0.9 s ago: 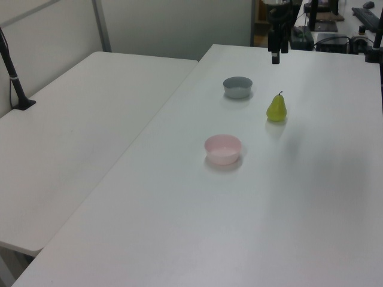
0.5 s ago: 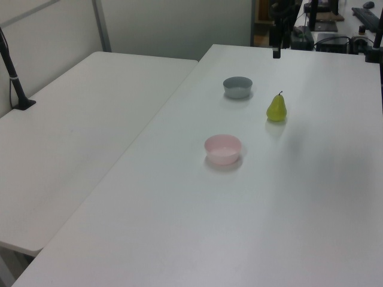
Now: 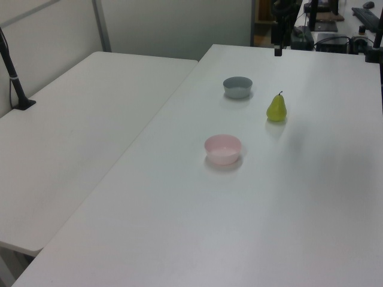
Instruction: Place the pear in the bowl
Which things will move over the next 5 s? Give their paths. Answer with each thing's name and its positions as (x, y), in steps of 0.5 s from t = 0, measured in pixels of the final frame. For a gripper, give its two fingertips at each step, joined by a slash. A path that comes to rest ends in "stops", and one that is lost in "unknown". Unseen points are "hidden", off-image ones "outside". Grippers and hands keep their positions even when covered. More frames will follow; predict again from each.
green pear: (276, 109) (276, 109) (277, 109) (278, 108) (277, 105) (268, 84) (247, 91) (227, 126) (223, 145) stops
gripper: (287, 47)/(279, 56) (282, 65)/(277, 76) (280, 90)/(276, 102) (281, 103)/(278, 116) (280, 102)/(277, 113) (283, 66)/(280, 76) (252, 87)/(245, 99) (227, 126)/(218, 139) (229, 137)/(219, 153) (241, 88)/(229, 101) (282, 57)/(273, 69)

